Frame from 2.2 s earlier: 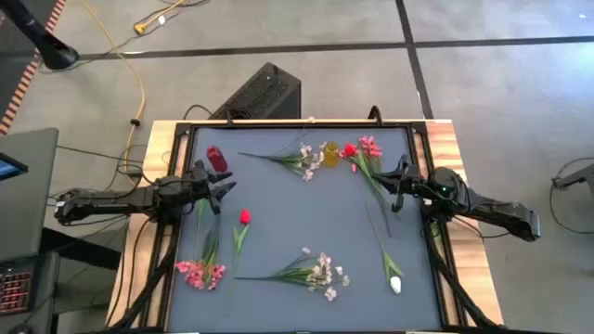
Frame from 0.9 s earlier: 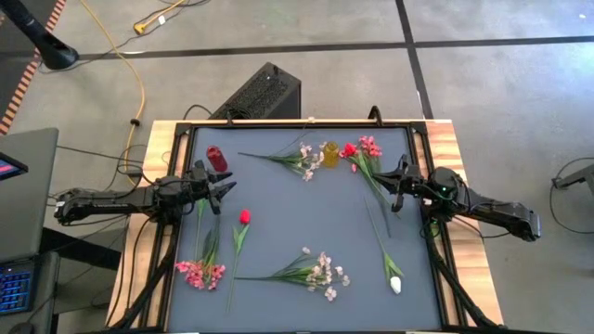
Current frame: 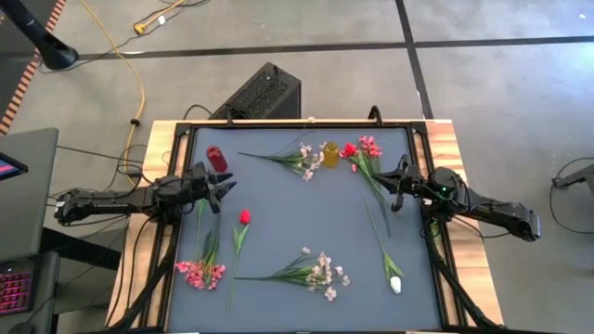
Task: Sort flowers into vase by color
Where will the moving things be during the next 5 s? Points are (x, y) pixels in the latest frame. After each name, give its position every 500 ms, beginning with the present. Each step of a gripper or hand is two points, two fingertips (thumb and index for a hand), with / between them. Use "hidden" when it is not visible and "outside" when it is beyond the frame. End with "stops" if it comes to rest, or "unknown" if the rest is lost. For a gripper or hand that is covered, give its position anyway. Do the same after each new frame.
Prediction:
red tulip: (368, 176) (368, 176) (368, 176) (368, 176) (368, 176) (368, 176) (367, 177) (367, 177) (363, 171) (351, 149) (323, 125)
robot's left gripper: (233, 177)/(237, 184) (231, 168)/(234, 176) (243, 157)/(247, 167) (263, 158)/(265, 169) (264, 166)/(265, 177) stops
robot's right gripper: (372, 176)/(372, 175) (379, 165)/(379, 163) (372, 165)/(373, 163) (381, 184)/(384, 182) (379, 196)/(386, 190) (383, 199)/(389, 193) (386, 200)/(392, 195) (385, 201)/(390, 198) (386, 198)/(386, 198) (378, 174)/(378, 174) (331, 154)/(332, 154)

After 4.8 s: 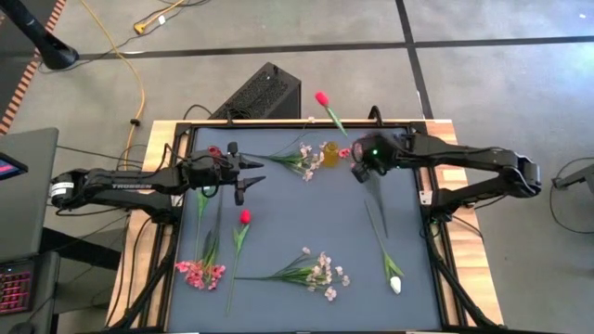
red tulip: (340, 126) (299, 122) (274, 153) (265, 157) (265, 155) (268, 159) (266, 154) (234, 129) (192, 116) stops
robot's left gripper: (264, 166)/(265, 177) (277, 171)/(276, 182) (282, 171)/(282, 181) (283, 171)/(282, 181) (282, 169)/(282, 178) (282, 176)/(282, 176) (280, 172)/(280, 172) (247, 145)/(247, 145) (208, 134)/(208, 134) stops
robot's right gripper: (358, 157)/(358, 157) (305, 164)/(305, 164) (287, 183)/(287, 183) (280, 185)/(280, 184) (280, 182)/(280, 182) (280, 181)/(280, 180) (280, 183)/(281, 176) (283, 184)/(285, 171) stops

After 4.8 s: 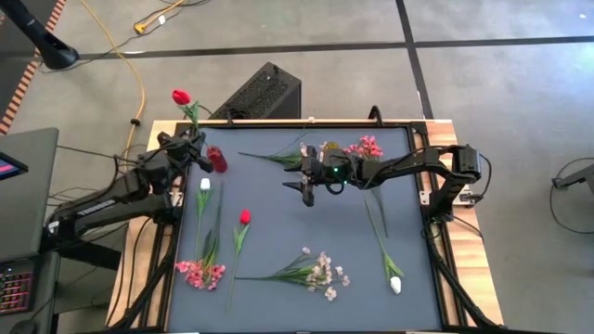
red tulip: (195, 118) (194, 117) (201, 115) (205, 118) (206, 122) (206, 127) stops
hand on the left: outside outside outside outside outside (455, 75)/(448, 74) (511, 216)/(508, 215) (538, 276)/(536, 286) outside outside outside
robot's left gripper: (205, 135)/(205, 135) (204, 133)/(204, 133) (210, 136)/(210, 136) (213, 142)/(213, 142) (212, 144)/(215, 146) (208, 149)/(216, 153) (214, 162)/(220, 168) (224, 192)/(227, 198) (219, 231)/(224, 238) (233, 253)/(239, 259) (233, 260)/(240, 265)
robot's right gripper: (283, 184)/(285, 171) (283, 184)/(285, 171) (284, 185)/(286, 172) (287, 185)/(289, 172) (287, 185)/(289, 172) (287, 185)/(289, 172) (287, 185)/(289, 172) (287, 185)/(289, 172) (287, 185)/(289, 172) (288, 189)/(289, 176) (291, 198)/(292, 185)

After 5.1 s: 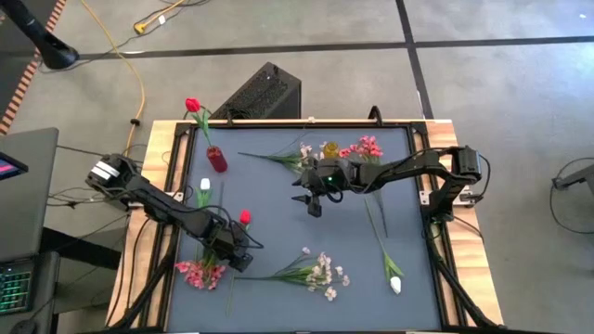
red tulip: (238, 250) (241, 250) (244, 250) (256, 237) (250, 194) (235, 155) (223, 134) (213, 123) (210, 118) (204, 116) (202, 116)
robot's left gripper: (234, 259)/(241, 265) (240, 255)/(245, 258) (242, 257)/(244, 259) (252, 251)/(252, 251) (252, 203)/(252, 203) (230, 163)/(230, 163) (222, 141)/(222, 141) (213, 130)/(213, 130) (210, 125)/(210, 126) stops
robot's right gripper: (292, 199)/(293, 186) (293, 199)/(294, 186) (295, 200)/(296, 187) (296, 203)/(296, 190) (295, 204)/(296, 191) (295, 203)/(296, 190) (295, 204)/(296, 191) (296, 204)/(297, 191) (297, 204)/(298, 191) (298, 209)/(298, 196) (298, 210)/(299, 197)

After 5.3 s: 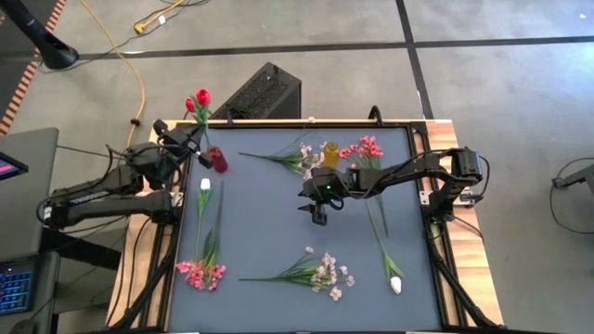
red tulip: (203, 117) (205, 116) (207, 117) (208, 120) (209, 124) (209, 130) (210, 136) (211, 138) stops
robot's left gripper: (205, 124)/(205, 124) (206, 123)/(206, 123) (209, 124)/(209, 124) (211, 128)/(211, 128) (210, 131)/(210, 131) (207, 138)/(207, 138) (210, 143)/(210, 143) (208, 145)/(212, 147) (204, 149)/(210, 153) (215, 171)/(219, 175) (221, 189)/(224, 194)
robot's right gripper: (298, 210)/(299, 197) (298, 210)/(299, 197) (298, 210)/(299, 197) (299, 210)/(300, 197) (299, 210)/(300, 197) (299, 210)/(300, 197) (299, 210)/(300, 197) (299, 210)/(300, 197) (298, 209)/(299, 196) (296, 209)/(298, 197) (300, 234)/(302, 223)

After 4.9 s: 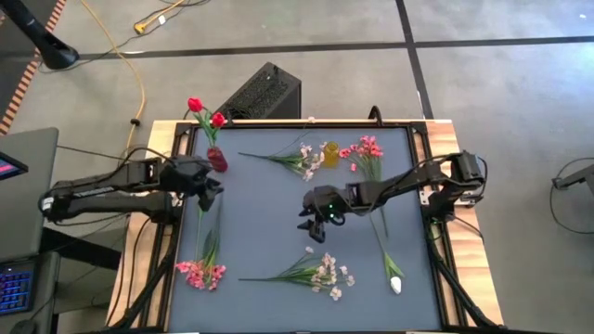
bright pink flower bunch: (369, 171) (369, 171) (369, 171) (369, 171) (370, 170) (375, 159) (374, 125) (349, 111) (322, 126) (309, 147) (265, 156)
robot's left gripper: (220, 185)/(223, 190) (225, 195)/(226, 202) (226, 193)/(227, 200) (225, 192)/(227, 199) (225, 191)/(227, 198) (225, 192)/(226, 198) (225, 195)/(226, 202) (226, 197)/(226, 203) (222, 192)/(223, 199) (218, 178)/(218, 186) (219, 185)/(219, 192)
robot's right gripper: (298, 229)/(300, 217) (323, 240)/(329, 229) (370, 207)/(382, 200) (376, 206)/(388, 200) (381, 204)/(386, 201) (393, 191)/(393, 191) (381, 165)/(381, 165) (351, 163)/(351, 162) (320, 179)/(320, 178) (290, 182)/(290, 181) (264, 190)/(264, 189)

